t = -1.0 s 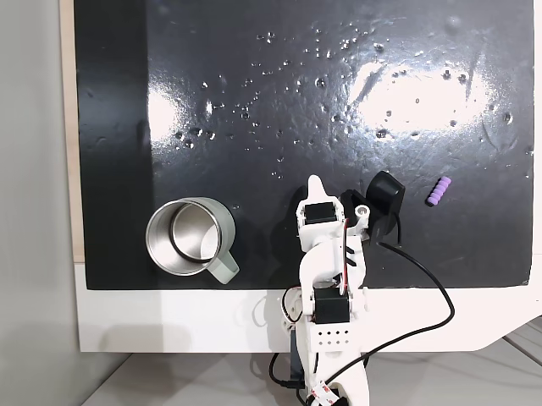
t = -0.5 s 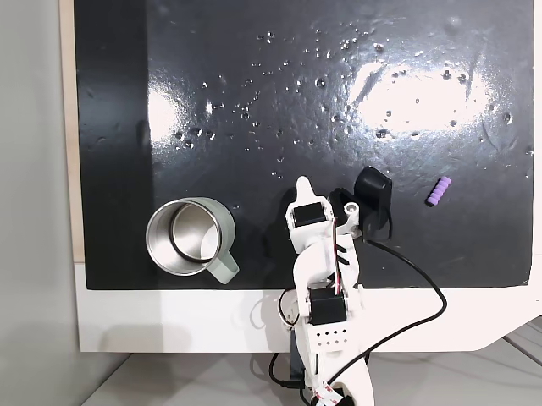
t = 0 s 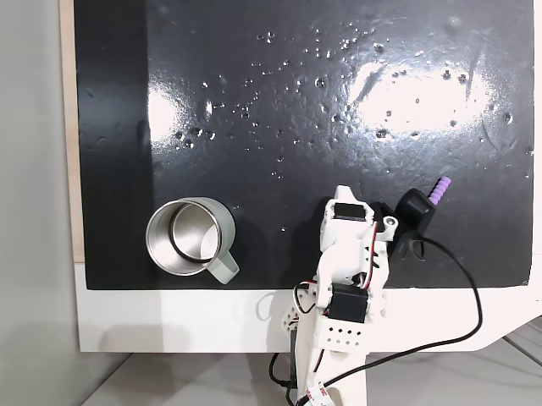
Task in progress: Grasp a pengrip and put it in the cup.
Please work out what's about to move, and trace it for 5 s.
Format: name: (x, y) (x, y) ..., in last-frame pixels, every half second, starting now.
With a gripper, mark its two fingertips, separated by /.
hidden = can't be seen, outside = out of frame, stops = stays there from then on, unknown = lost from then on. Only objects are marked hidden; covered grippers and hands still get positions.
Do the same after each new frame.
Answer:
gripper: (349, 191)/(349, 191) (397, 191)/(397, 191) (427, 189)/(427, 189) (458, 186)/(455, 178) (453, 191)/(434, 170) (451, 197)/(427, 182) (445, 199)/(428, 190) (430, 184)/(429, 183) (335, 157)/(335, 157) (215, 219)/(214, 218) (188, 228)/(187, 228)

